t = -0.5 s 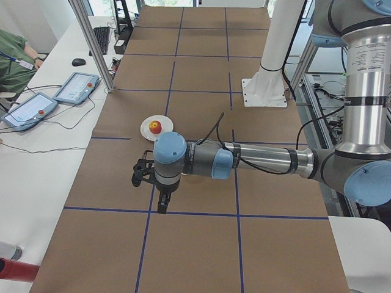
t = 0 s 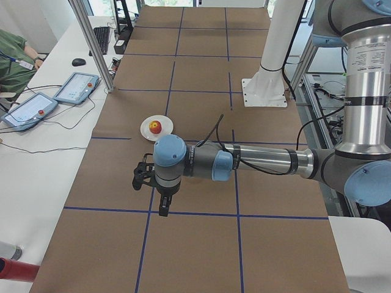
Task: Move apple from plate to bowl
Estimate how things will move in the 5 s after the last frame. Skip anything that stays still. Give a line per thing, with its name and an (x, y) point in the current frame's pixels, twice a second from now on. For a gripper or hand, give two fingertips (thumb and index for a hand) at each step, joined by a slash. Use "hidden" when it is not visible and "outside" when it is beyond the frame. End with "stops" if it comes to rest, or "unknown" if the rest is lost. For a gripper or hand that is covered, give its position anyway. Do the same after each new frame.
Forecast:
red and yellow apple: (155, 127) (155, 127) (155, 127) (155, 127) (155, 127) (155, 127) (155, 127) (153, 126) (152, 125) (150, 123) (166, 139)
black robot gripper: (163, 216)/(166, 209) (156, 187)/(158, 180) (148, 158)/(151, 151) (144, 136)/(147, 128) (149, 131)/(151, 124) (152, 131)/(153, 124) (154, 132)/(156, 125) (153, 132)/(154, 125) (152, 132)/(153, 124) (150, 131)/(152, 124) (165, 147)/(166, 140)
human hand on the left: outside outside outside outside outside outside (23, 87)/(21, 93) (21, 86)/(19, 91) (18, 85)/(17, 90) (16, 84)/(15, 88) (12, 84)/(11, 89)
human hand on the right: (42, 62)/(39, 68) (42, 62)/(39, 68) (42, 62)/(39, 68) (38, 60)/(35, 65) (26, 52)/(21, 53) (28, 41)/(27, 40) (32, 31)/(35, 27) (27, 28)/(30, 24) (23, 26)/(25, 20) (19, 23)/(20, 17) (20, 23)/(19, 17)

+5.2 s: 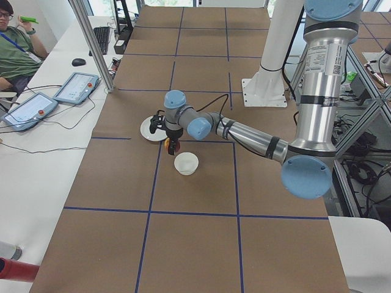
red and yellow apple: (172, 145) (178, 155) (183, 161) (185, 161) (187, 161) (187, 161) (187, 161) (187, 161) hidden hidden hidden
black robot gripper: (171, 154)/(173, 146) (179, 164)/(180, 156) (185, 170)/(186, 162) (186, 170)/(186, 161) (186, 169)/(187, 161) (178, 175)/(180, 167) (169, 182)/(172, 175) (167, 200)/(170, 193) (172, 221)/(176, 215) stops
human hand on the left: (10, 84)/(10, 89) (23, 81)/(21, 86) (35, 71)/(34, 76) (27, 61)/(25, 59) (19, 52)/(17, 43) (14, 52)/(12, 44) (10, 53)/(7, 47) (7, 54)/(4, 48) outside outside outside
human hand on the right: (20, 23)/(19, 17) (21, 27)/(20, 20) (21, 30)/(19, 25) (14, 35)/(12, 30) (7, 40)/(4, 34) (5, 43)/(3, 38) (5, 46)/(1, 42) (4, 48)/(1, 45) outside outside outside

